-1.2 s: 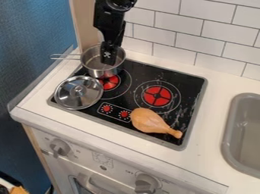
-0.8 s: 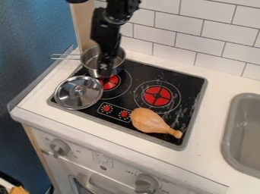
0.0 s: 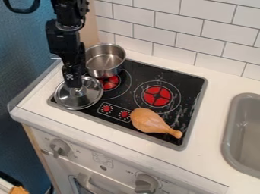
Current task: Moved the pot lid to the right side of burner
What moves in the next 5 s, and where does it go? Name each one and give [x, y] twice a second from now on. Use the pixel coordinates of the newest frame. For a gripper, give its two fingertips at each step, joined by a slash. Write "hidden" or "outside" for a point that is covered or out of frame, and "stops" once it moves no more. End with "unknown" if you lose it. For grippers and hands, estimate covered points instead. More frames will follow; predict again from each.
round metal pot lid: [78, 92] [78, 92] [78, 92] [79, 92] [78, 91] [79, 82] [92, 66] [141, 60] [178, 70] [188, 82] [184, 87]
black robot gripper: [74, 87]/[82, 73] [73, 97]/[82, 83] [75, 98]/[82, 85] [75, 95]/[80, 89] [74, 95]/[79, 89] [75, 87]/[80, 81] [86, 72]/[91, 65] [135, 64]/[139, 57] [172, 73]/[175, 66] [183, 84]/[186, 77] [179, 90]/[182, 83]

